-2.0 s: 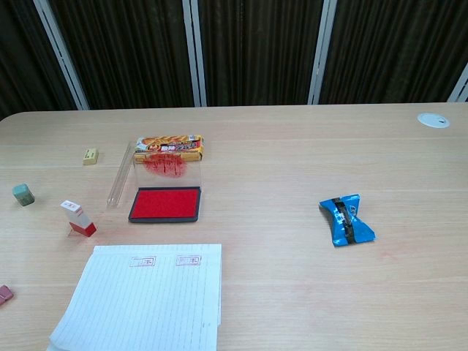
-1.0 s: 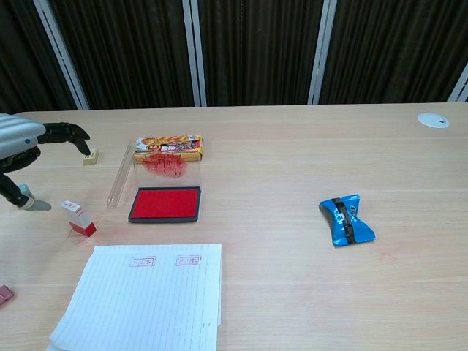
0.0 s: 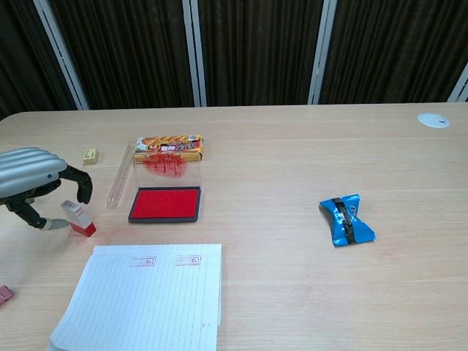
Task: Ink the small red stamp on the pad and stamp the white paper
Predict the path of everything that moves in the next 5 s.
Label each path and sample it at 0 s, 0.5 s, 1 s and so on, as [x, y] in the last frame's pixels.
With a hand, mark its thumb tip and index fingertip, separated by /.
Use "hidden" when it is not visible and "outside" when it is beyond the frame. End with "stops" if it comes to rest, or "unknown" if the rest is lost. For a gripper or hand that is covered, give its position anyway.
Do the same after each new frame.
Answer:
small red and white stamp: [78, 219] [78, 219] [79, 219] [85, 211] [110, 184] [147, 181] [154, 188] [155, 194] [154, 194] [152, 188] [132, 186]
robot hand: [67, 222]/[85, 202] [72, 217]/[84, 203] [72, 215]/[76, 205] [79, 207]/[81, 199] [103, 179]/[104, 170] [144, 174]/[144, 166] [153, 181]/[152, 173] [156, 190]/[154, 182] [157, 191]/[154, 182] [153, 185]/[151, 175] [132, 181]/[131, 170]

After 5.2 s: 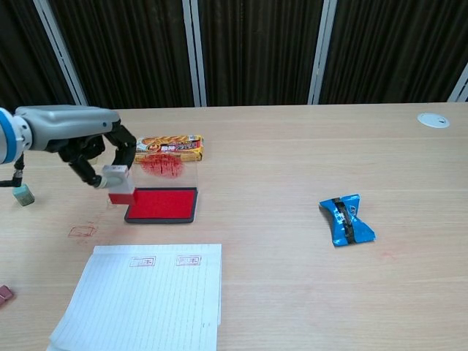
small red and white stamp: [119, 185] [91, 223] [93, 240] [96, 246] [97, 248] [98, 251] [98, 252] [98, 252] [89, 215] [65, 198] [68, 208]
robot hand: [119, 181]/[118, 169] [90, 221]/[90, 207] [92, 238]/[91, 224] [96, 244]/[94, 230] [97, 247]/[95, 232] [98, 251]/[97, 237] [100, 254]/[98, 239] [101, 255]/[98, 239] [89, 217]/[89, 200] [66, 197]/[63, 183] [69, 206]/[67, 193]

